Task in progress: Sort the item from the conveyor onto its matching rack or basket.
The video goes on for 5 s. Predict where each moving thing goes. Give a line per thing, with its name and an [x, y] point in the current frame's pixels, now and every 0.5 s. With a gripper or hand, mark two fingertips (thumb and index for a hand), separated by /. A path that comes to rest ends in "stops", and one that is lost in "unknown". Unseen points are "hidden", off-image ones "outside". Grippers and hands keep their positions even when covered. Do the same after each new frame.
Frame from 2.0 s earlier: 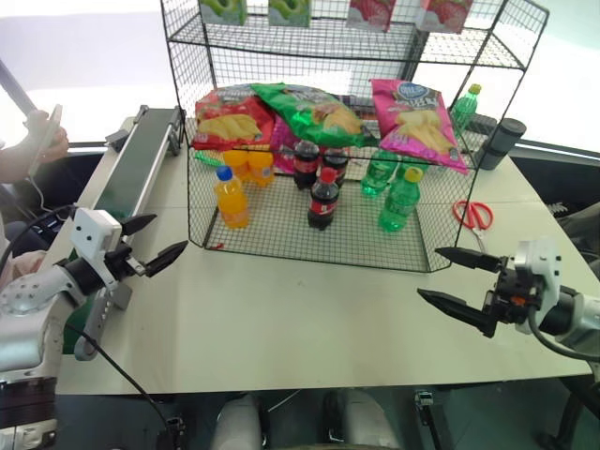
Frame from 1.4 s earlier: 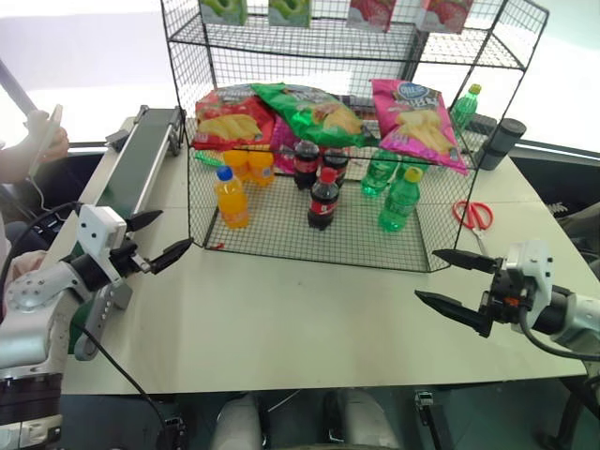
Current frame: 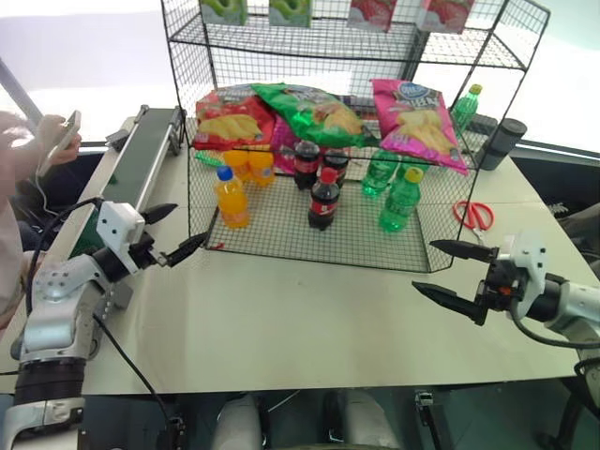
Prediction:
pink chip bag: [415, 123] [416, 123] [388, 125] [242, 131] [125, 122] [134, 121] [150, 127] [137, 146] [127, 169] [114, 194] [96, 228]
left gripper: [178, 204]/[208, 233] [182, 216]/[211, 244] [179, 222]/[209, 249] [184, 216]/[213, 245] [189, 230]/[216, 259] [185, 230]/[212, 259] [180, 227]/[208, 256] [157, 234]/[187, 263] [82, 244]/[128, 275] [33, 259]/[71, 297] [15, 259]/[55, 292]
right gripper: [428, 243]/[411, 282] [421, 243]/[404, 282] [412, 244]/[397, 284] [412, 250]/[396, 289] [407, 248]/[393, 288] [402, 247]/[390, 288] [398, 248]/[386, 289] [376, 243]/[365, 284] [310, 241]/[303, 285] [300, 242]/[296, 287] [301, 248]/[300, 295]
hand on the left: [66, 119]/[80, 136] outside [80, 116]/[94, 118] outside [43, 114]/[58, 122] [37, 102]/[54, 117] [35, 100]/[53, 119] [39, 101]/[58, 120] [49, 106]/[66, 125] [53, 107]/[70, 126] [48, 108]/[66, 126]
hand on the right: [28, 134]/[36, 137] [298, 69]/[359, 76] [331, 72]/[386, 89] [237, 87]/[274, 82] [108, 108]/[120, 93] [127, 112]/[145, 116] [171, 122]/[180, 127] [42, 116]/[59, 124] [45, 244]/[52, 247] [42, 247]/[49, 251] [37, 249]/[45, 252]

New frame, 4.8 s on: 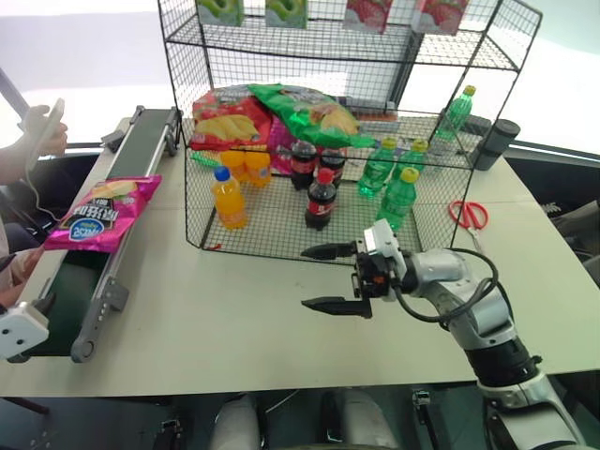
pink chip bag: [103, 214] [86, 249] [72, 249] [77, 214] [154, 236] [239, 240] [277, 241] [286, 245] [315, 248] [373, 248] [425, 195]
left gripper: [17, 254]/[55, 292] [13, 267]/[53, 292] [27, 266]/[52, 277] [49, 225]/[61, 233] [136, 215]/[135, 226] [219, 215]/[214, 225] [258, 215]/[251, 225] [263, 215]/[256, 224] [259, 213]/[258, 229] [252, 213]/[261, 242] [266, 204]/[281, 239]
right gripper: [300, 253]/[300, 302] [303, 240]/[300, 286] [306, 236]/[301, 281] [309, 233]/[303, 277] [319, 230]/[313, 272] [331, 250]/[328, 285] [329, 250]/[324, 279] [324, 259]/[319, 292] [341, 280]/[338, 298] [382, 278]/[378, 289] [447, 220]/[444, 227]
hand on the left: [49, 108]/[67, 126] [48, 109]/[66, 127] [48, 107]/[66, 125] [50, 105]/[67, 124] [46, 107]/[65, 125] [51, 108]/[69, 126] [53, 108]/[71, 125] [54, 107]/[71, 125] [58, 107]/[76, 126] [66, 106]/[83, 124] [67, 106]/[84, 124]
hand on the right: [37, 248]/[43, 253] [37, 249]/[47, 251] [32, 250]/[40, 254] outside outside [17, 221]/[52, 225] outside outside outside outside outside

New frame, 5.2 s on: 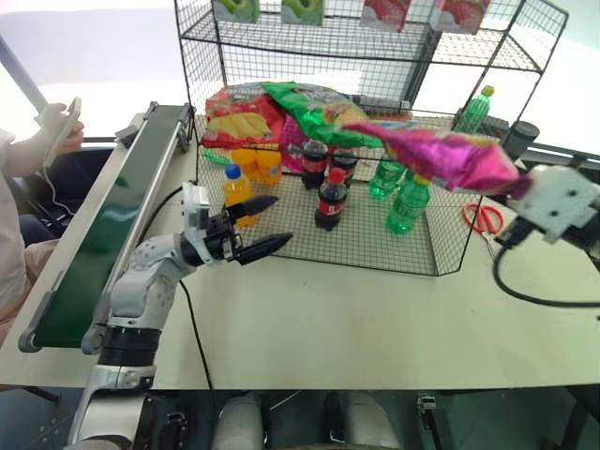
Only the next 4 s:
pink chip bag: [445, 159] [433, 123] [427, 117] [420, 120] [418, 121] [416, 123] [416, 121] [412, 121] [409, 120]
left gripper: [278, 198]/[293, 234] [285, 188]/[307, 224] [290, 187]/[314, 222] [293, 186]/[319, 220] [295, 189]/[324, 223] [297, 192]/[325, 226] [291, 195]/[318, 230] [278, 200]/[304, 235] [266, 204]/[290, 240]
right gripper: [480, 182]/[478, 188] [472, 131]/[477, 121] [459, 128]/[466, 117] [445, 132]/[452, 119] [428, 144]/[451, 115] [413, 158]/[447, 121] [419, 159]/[435, 146] [426, 155]/[420, 175] [432, 152]/[405, 203]
hand on the left: [66, 106]/[83, 125] [50, 110]/[67, 127] stops

